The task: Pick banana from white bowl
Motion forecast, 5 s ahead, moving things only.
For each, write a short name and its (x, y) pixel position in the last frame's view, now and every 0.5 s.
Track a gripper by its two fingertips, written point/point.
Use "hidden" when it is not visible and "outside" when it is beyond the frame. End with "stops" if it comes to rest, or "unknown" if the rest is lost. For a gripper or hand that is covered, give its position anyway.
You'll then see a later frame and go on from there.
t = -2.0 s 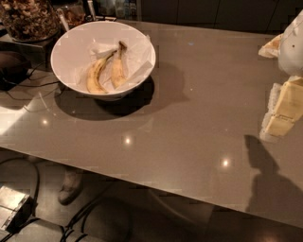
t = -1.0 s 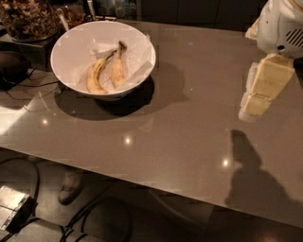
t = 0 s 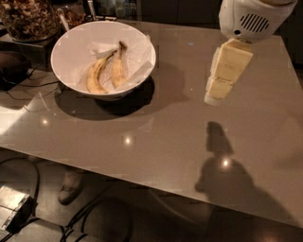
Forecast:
robot gripper with yellow fingers: (212, 103)/(222, 26) (178, 89)/(196, 21) (160, 85)/(184, 22) (141, 81)/(172, 24) (113, 74)/(153, 27) (107, 71)/(149, 27) (95, 67)/(143, 32) (90, 64)/(141, 36) (94, 67)/(135, 48) (103, 71)/(130, 60) (108, 75)/(131, 65)

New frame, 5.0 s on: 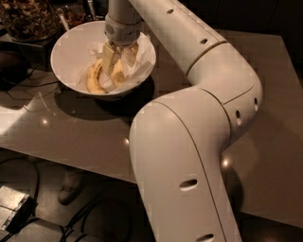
yellow banana: (118, 68) (118, 68) (118, 69) (119, 70) (118, 71) (118, 71) (116, 68) (116, 67) (116, 67) (118, 70) (125, 79)
robot gripper with yellow fingers: (108, 75)/(131, 65) (110, 80)/(131, 69) (111, 85)/(132, 73) (109, 88)/(127, 77) (110, 87)/(125, 78) (109, 84)/(122, 77) (106, 80)/(119, 71) (104, 80)/(117, 70) (103, 80)/(116, 70) (105, 81)/(118, 72) (110, 87)/(124, 78)

